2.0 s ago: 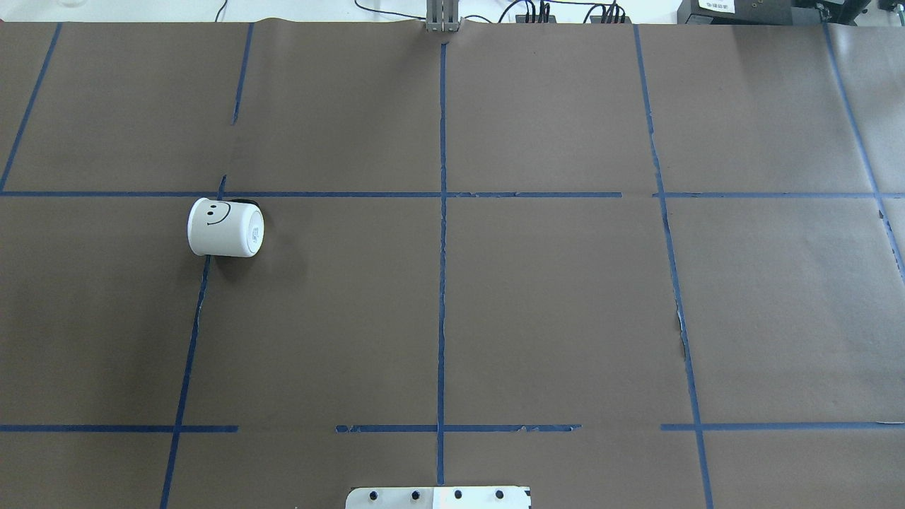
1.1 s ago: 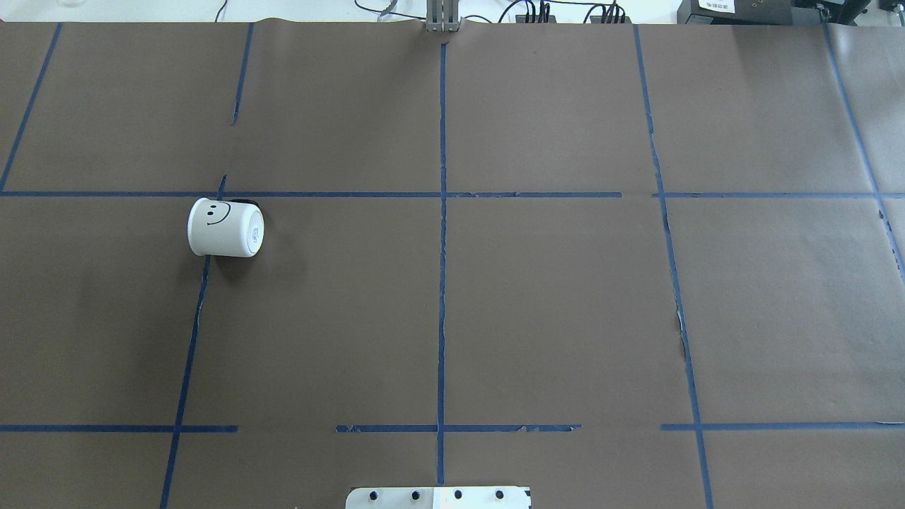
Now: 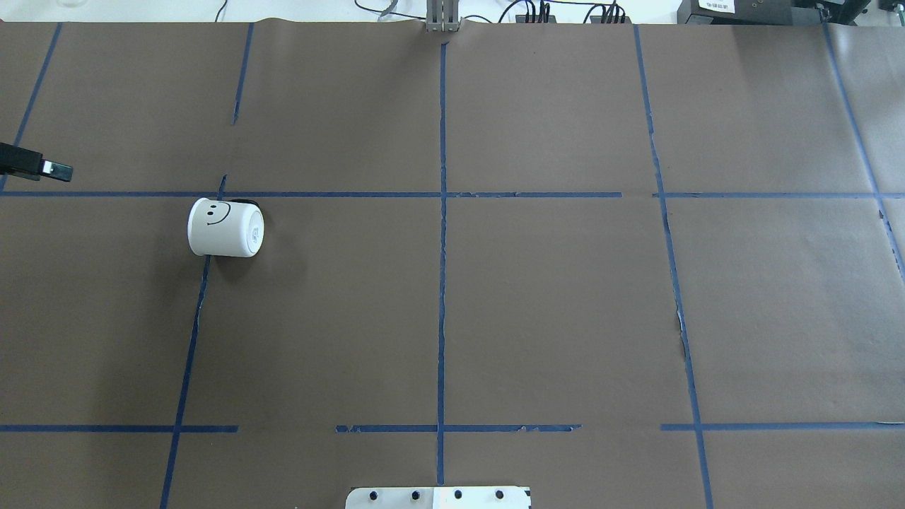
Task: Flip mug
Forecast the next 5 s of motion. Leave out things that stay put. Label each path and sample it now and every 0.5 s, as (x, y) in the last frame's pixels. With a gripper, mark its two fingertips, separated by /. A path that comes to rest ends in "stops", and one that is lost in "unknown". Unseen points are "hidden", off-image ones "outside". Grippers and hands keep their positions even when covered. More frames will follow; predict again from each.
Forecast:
white smiley mug: (226, 228) (226, 228) (226, 228) (226, 228) (226, 228) (226, 228) (235, 234) (257, 239) (288, 227) (319, 208) (348, 190)
robot's left gripper: (37, 174)/(67, 175) (109, 195)/(137, 184) (174, 207)/(197, 187) (180, 210)/(200, 188) (198, 220)/(216, 197) (212, 220)/(223, 205) (227, 222)/(232, 216) (253, 224)/(254, 222) (293, 207)/(295, 204) (325, 185)/(327, 183) (368, 163)/(372, 161)

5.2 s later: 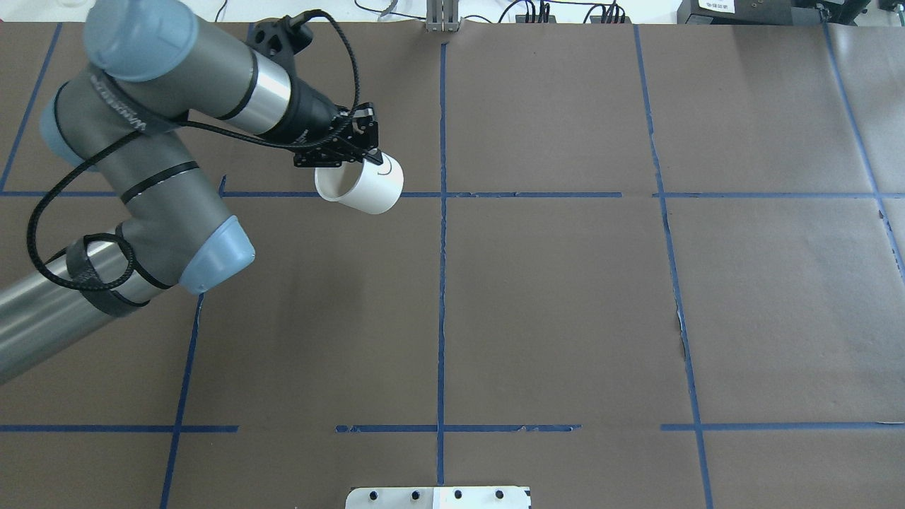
white smiley mug: (359, 182) (399, 208) (424, 229) (436, 251) (438, 262) (440, 267) (442, 272) stops
robot's left gripper: (389, 162)/(393, 161) (427, 196)/(432, 196) (455, 232)/(459, 232) (460, 254)/(464, 254) (461, 260)/(464, 261) (462, 273)/(466, 273) (450, 271)/(490, 277) (419, 228)/(477, 240) (328, 172)/(387, 190) (207, 115)/(262, 143) (43, 124)/(91, 150)

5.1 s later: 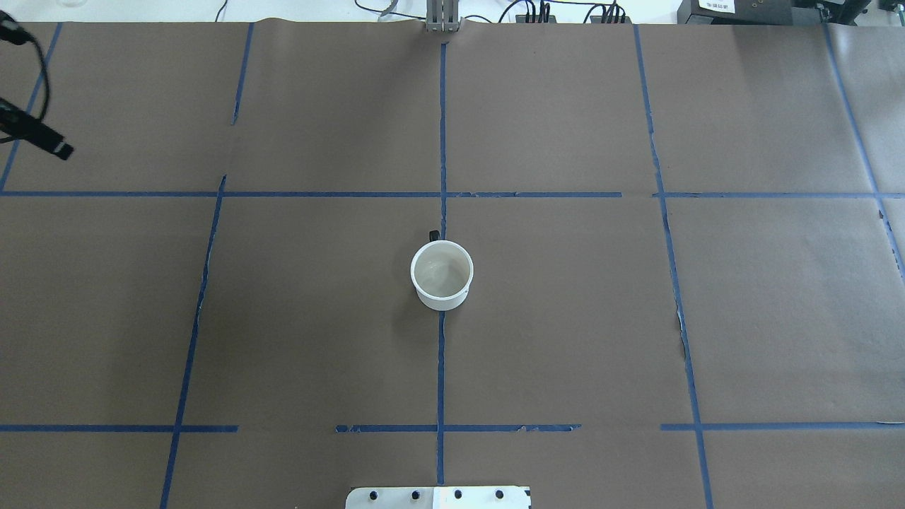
robot's left gripper: (21, 127)/(68, 152) outside outside outside outside outside stops

